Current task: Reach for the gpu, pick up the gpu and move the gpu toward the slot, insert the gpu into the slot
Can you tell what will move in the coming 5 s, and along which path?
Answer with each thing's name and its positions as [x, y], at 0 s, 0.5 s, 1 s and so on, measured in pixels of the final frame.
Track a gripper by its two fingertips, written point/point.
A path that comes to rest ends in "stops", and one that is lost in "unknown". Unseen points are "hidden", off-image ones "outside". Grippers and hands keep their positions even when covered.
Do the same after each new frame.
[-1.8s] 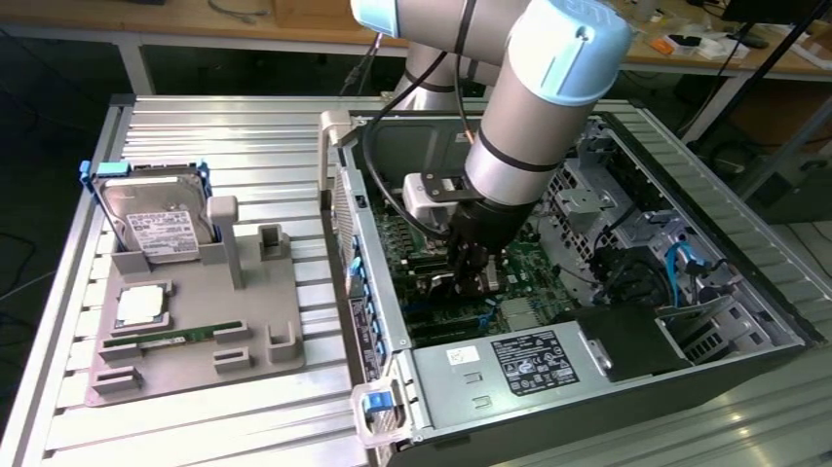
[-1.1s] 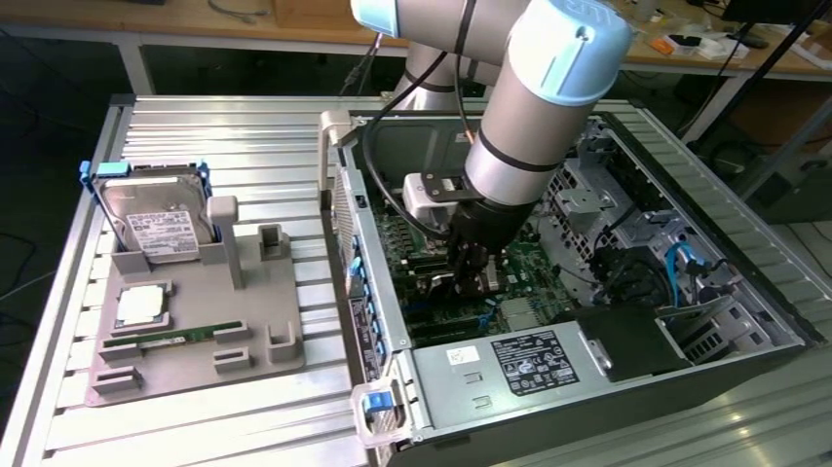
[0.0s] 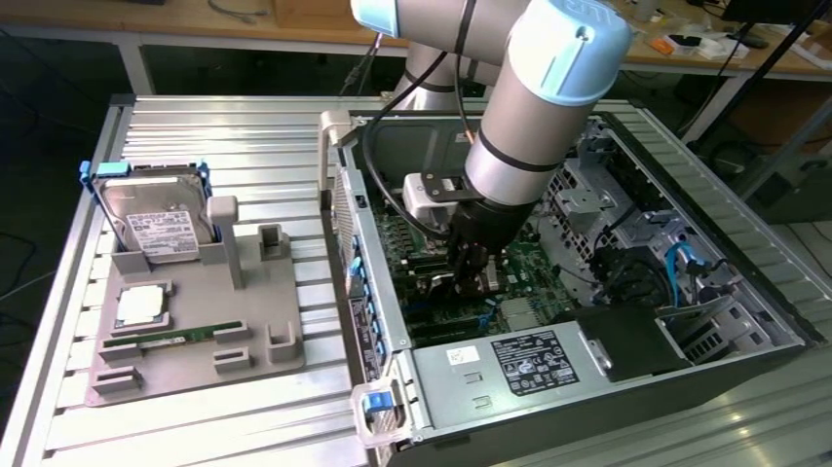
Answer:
gripper: [449, 279]/[453, 291] [449, 279]/[453, 291] [449, 279]/[453, 291] [449, 279]/[453, 291] [449, 279]/[453, 291] [448, 277]/[454, 293] [448, 276]/[454, 294] [448, 272]/[456, 294] [452, 264]/[459, 286] [455, 256]/[463, 278] [457, 254]/[464, 274]

